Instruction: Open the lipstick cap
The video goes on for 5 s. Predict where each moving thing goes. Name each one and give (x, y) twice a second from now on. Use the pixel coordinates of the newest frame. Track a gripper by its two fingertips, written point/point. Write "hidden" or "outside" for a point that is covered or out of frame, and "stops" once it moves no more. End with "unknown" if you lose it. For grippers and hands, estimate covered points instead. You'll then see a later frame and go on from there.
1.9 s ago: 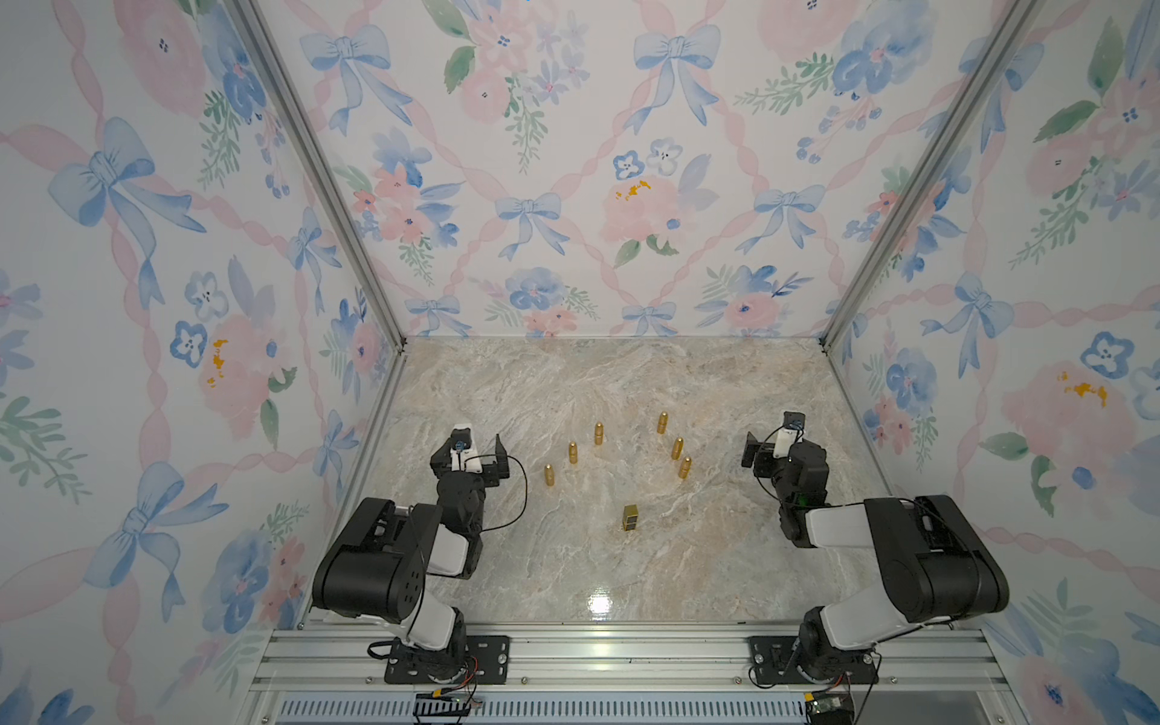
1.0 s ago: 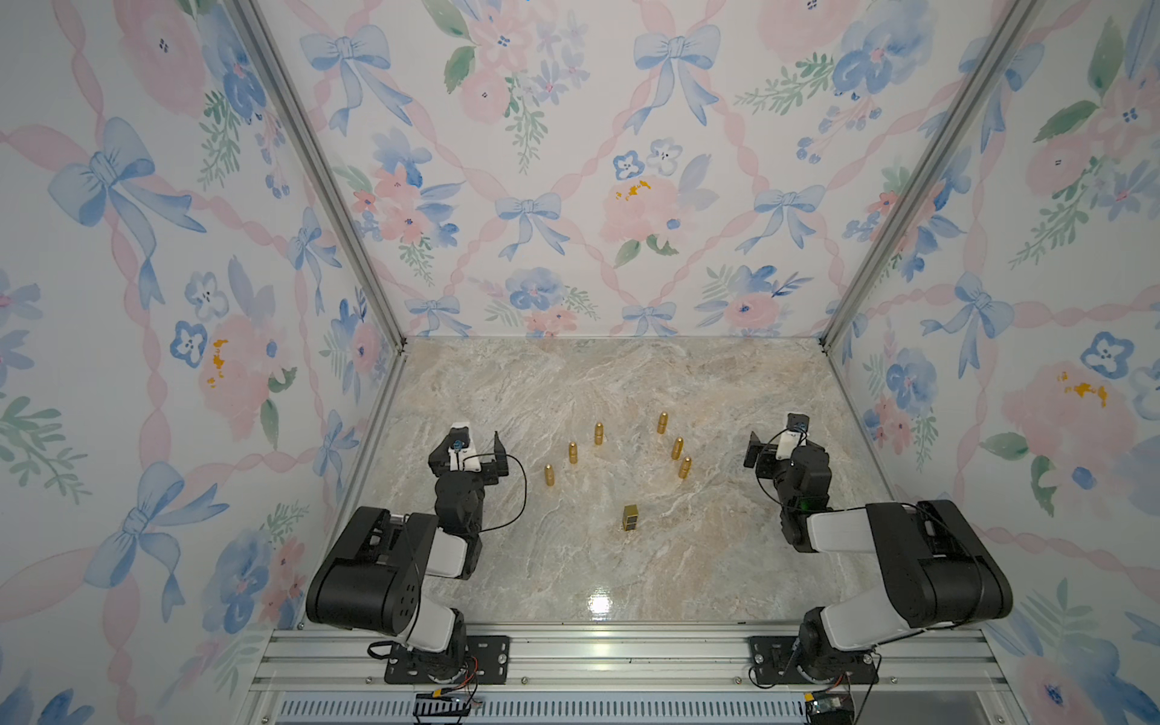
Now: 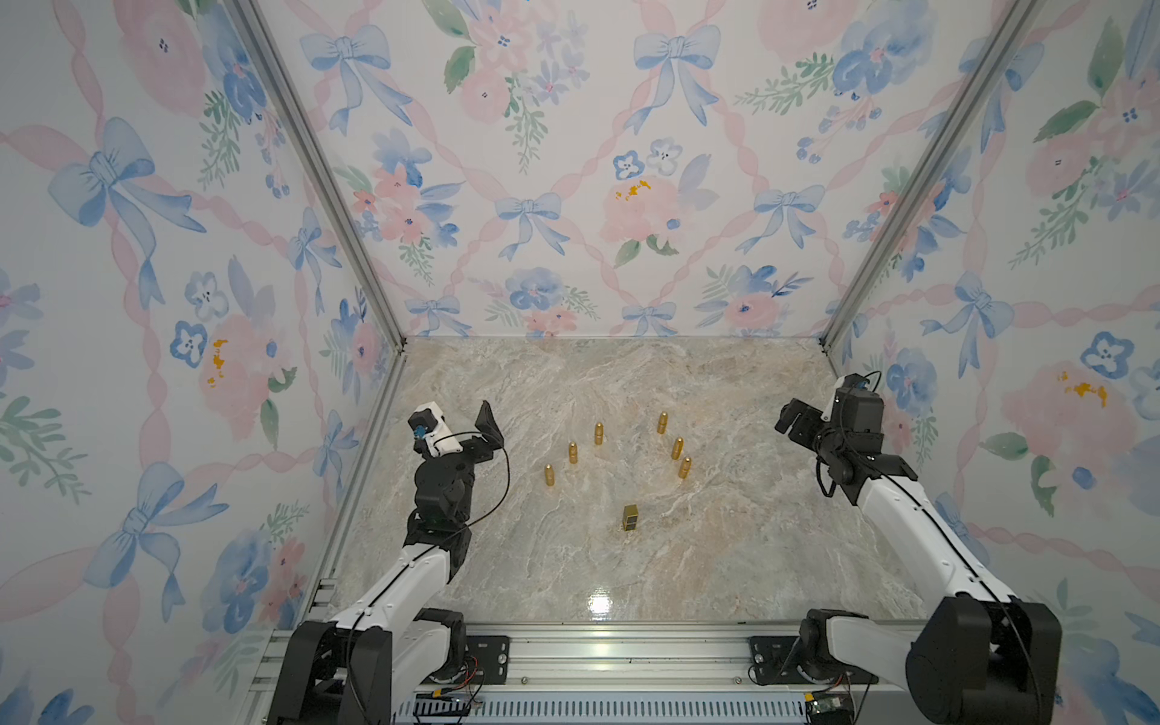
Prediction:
gold lipstick base: (662, 426) (662, 426) (662, 426) (662, 426) (662, 426) hidden hidden hidden hidden (638, 467) (635, 471)
robot's left gripper: (443, 416)/(487, 404) (496, 410)/(540, 407) (565, 422)/(608, 432) (597, 437)/(637, 457) (596, 431)/(637, 450) (594, 432)/(635, 449) (593, 430)/(635, 447) (589, 427)/(629, 448) (608, 454)/(629, 476) (629, 463)/(642, 481) (638, 465)/(647, 479)
robot's right gripper: (783, 409)/(826, 430) (722, 407)/(768, 416) (663, 425)/(702, 422) (653, 421)/(682, 417) (651, 423)/(670, 420) (656, 427)/(668, 424) (658, 426)/(665, 424) (653, 414)/(661, 413) (644, 444)/(652, 442) (639, 466)/(646, 465) (635, 470)/(642, 470)

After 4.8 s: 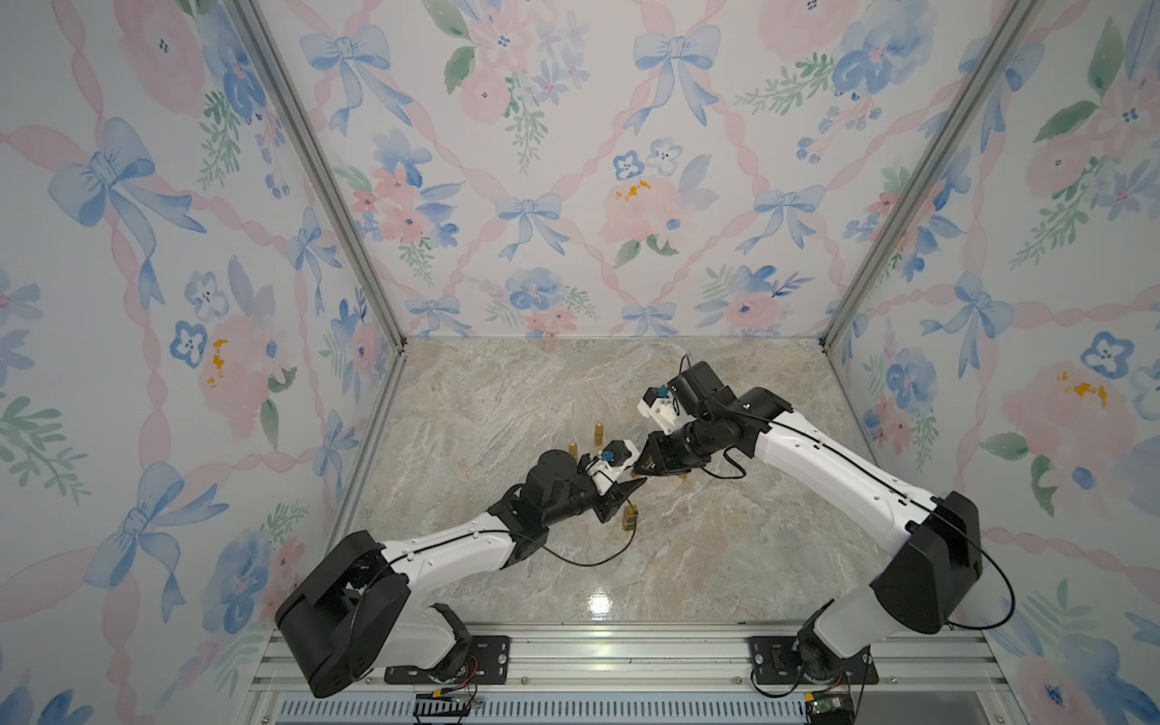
gold lipstick base: (636, 471) (634, 471) (633, 466) (631, 463) (631, 462) (631, 460) (635, 456) (637, 452) (648, 431) (642, 419) (640, 417)
robot's left gripper: (634, 463)/(646, 481) (639, 467)/(644, 475) (633, 461)/(639, 468) (632, 460)/(638, 467) (630, 459)/(637, 465) (631, 456)/(637, 462) (634, 451)/(640, 457) (629, 460)/(635, 467) (643, 435)/(650, 441) (637, 424)/(644, 429) (637, 420)/(644, 425)
robot's right gripper: (636, 471)/(643, 470) (635, 469)/(642, 469) (633, 461)/(653, 458) (633, 448)/(648, 446) (630, 451)/(638, 449) (633, 445)/(640, 444) (639, 439)/(645, 438) (675, 405)/(681, 405) (700, 410)/(707, 412) (697, 418)/(704, 420) (689, 423)/(697, 424)

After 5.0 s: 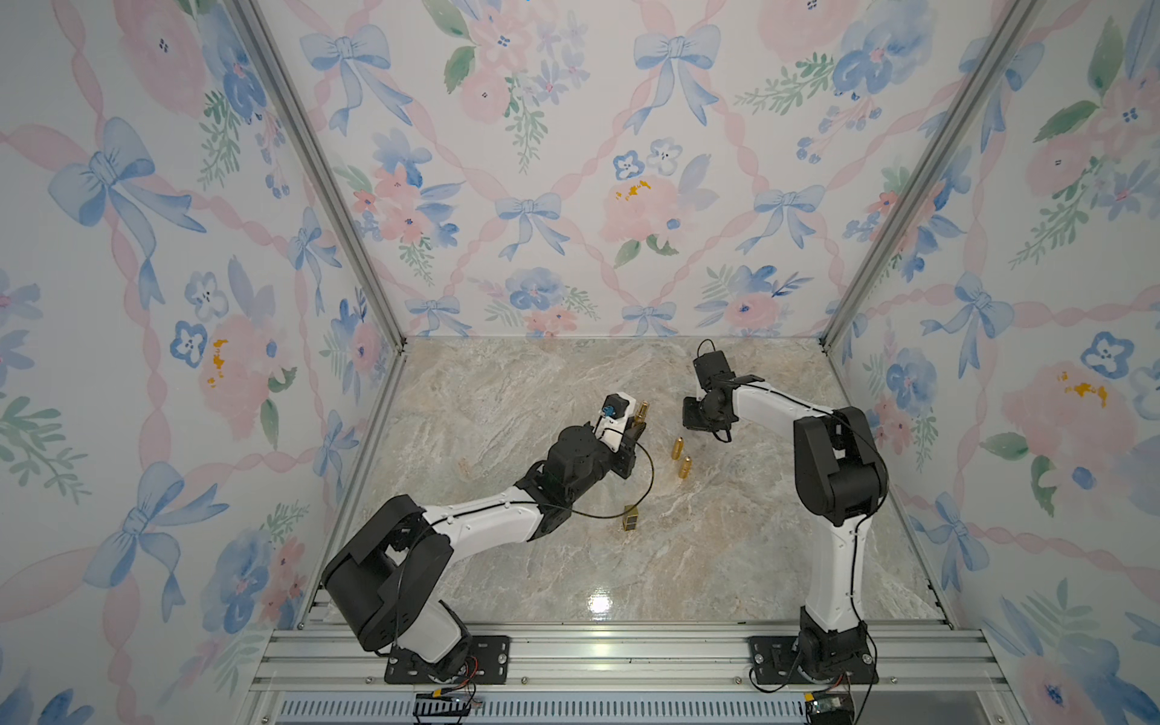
gold lipstick base: (640, 417) (640, 417) (642, 425) (645, 439) (647, 451) (647, 451) (646, 449) (665, 426) hidden hidden hidden
robot's left gripper: (637, 420)/(644, 425) (636, 420)/(644, 425) (636, 435)/(643, 440) (641, 447)/(647, 453) (646, 451)/(653, 458) (645, 451)/(652, 457) (644, 450)/(650, 456) (625, 434)/(653, 456) (621, 423)/(662, 447) stops
robot's right gripper: (689, 423)/(697, 424) (683, 423)/(698, 424) (693, 398)/(717, 401) (664, 424)/(690, 424) (641, 442)/(660, 443) (640, 447)/(650, 448) (640, 446)/(647, 446) (664, 417)/(671, 418) (673, 409)/(680, 409) stops

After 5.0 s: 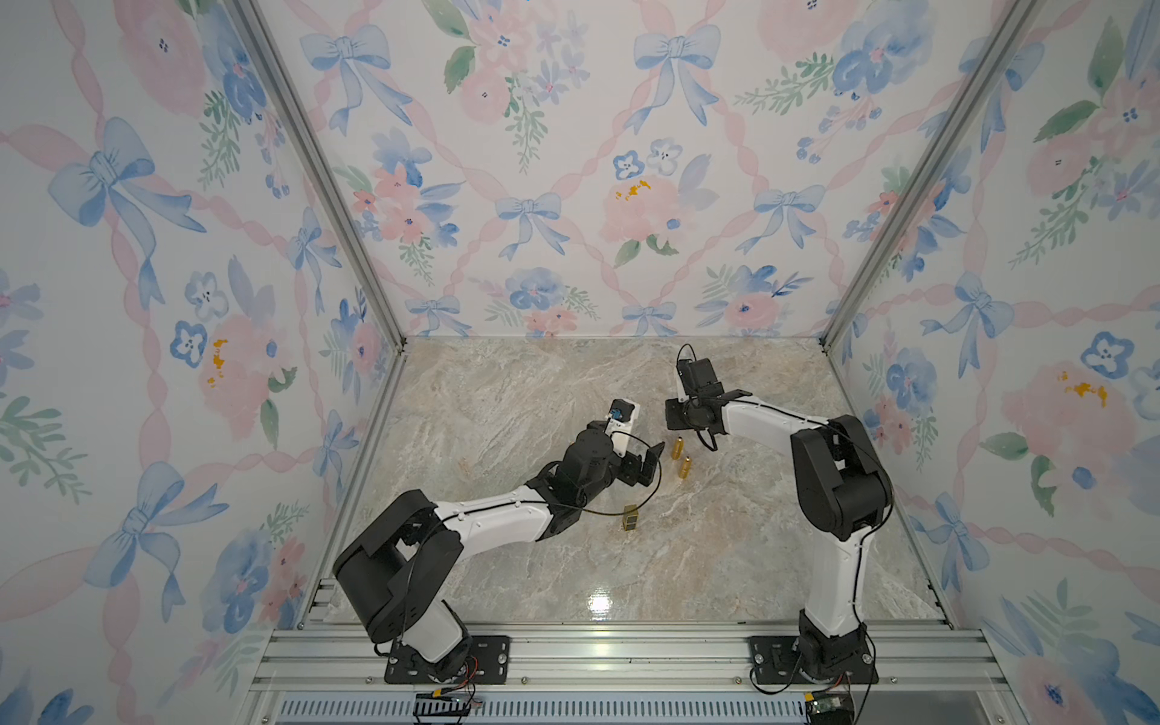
gold lipstick cap: hidden hidden hidden hidden (598, 430) hidden hidden hidden hidden hidden (623, 446)
gold lipstick base: hidden hidden hidden hidden (598, 437) hidden hidden hidden hidden hidden (622, 453)
robot's left gripper: (622, 424)/(663, 445) (621, 423)/(662, 444) (620, 423)/(661, 444) (612, 418)/(654, 438) (571, 431)/(616, 447) (551, 438)/(595, 451) (545, 439)/(590, 451) (543, 439)/(588, 449) (542, 439)/(588, 449) (548, 438)/(592, 452) (575, 448)/(608, 473)
robot's right gripper: (673, 414)/(680, 414) (671, 416)/(678, 415) (665, 414)/(677, 413) (662, 405)/(681, 404) (627, 409)/(652, 407) (593, 427)/(619, 426) (590, 434)/(609, 433) (591, 433)/(605, 432) (594, 435)/(602, 434) (606, 422)/(615, 421) (617, 439)/(625, 438)

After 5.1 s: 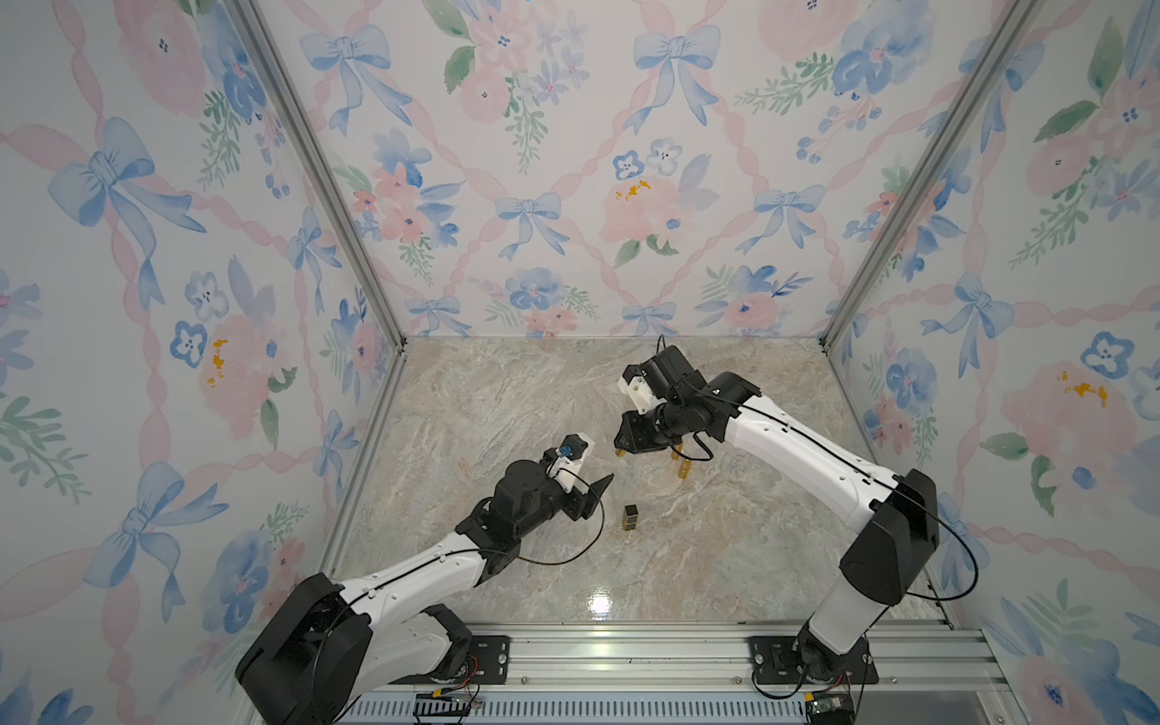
gold lipstick cap: (623, 446) (622, 452) (622, 453) (622, 450) (623, 444) (623, 440) (623, 435) (631, 413) hidden hidden hidden
gold lipstick base: (622, 453) (616, 462) (614, 464) (614, 463) (613, 461) (613, 459) (613, 455) (608, 459) (597, 446) (594, 440) (593, 435)
robot's left gripper: (583, 451)/(612, 477) (606, 456)/(623, 477) (616, 457)/(627, 469) (616, 458)/(623, 465) (614, 458)/(620, 465) (612, 457)/(619, 463) (612, 453)/(619, 460) (605, 466)/(612, 472) (592, 456)/(600, 461) (590, 447)/(597, 452) (588, 445)/(596, 449)
robot's right gripper: (616, 444)/(624, 443) (613, 458)/(621, 457) (610, 461)/(618, 461) (607, 458)/(620, 457) (609, 449)/(624, 448) (613, 444)/(622, 443) (615, 437)/(622, 436) (625, 415)/(633, 413) stops

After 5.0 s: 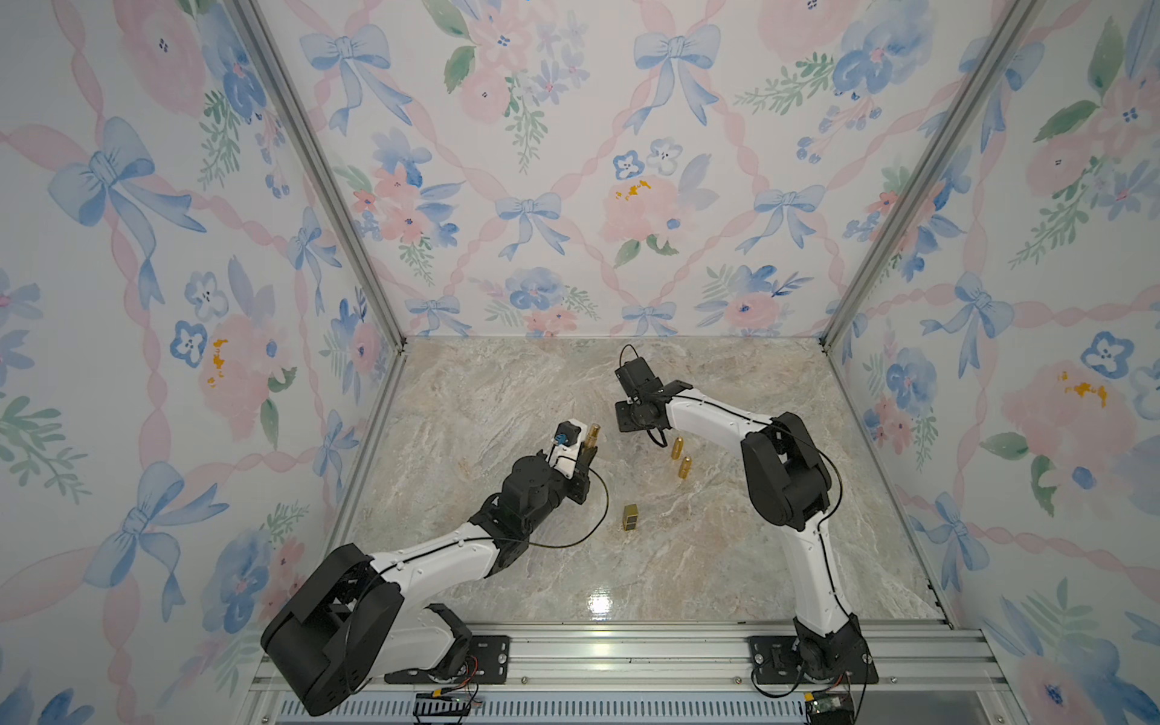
robot's right gripper: (628, 417)/(636, 416) (628, 421)/(637, 420) (625, 423)/(642, 420) (631, 405)/(655, 403) (612, 437)/(633, 438) (600, 446)/(614, 447) (601, 445)/(608, 445) (605, 433)/(611, 433) (613, 427)/(621, 425) stops

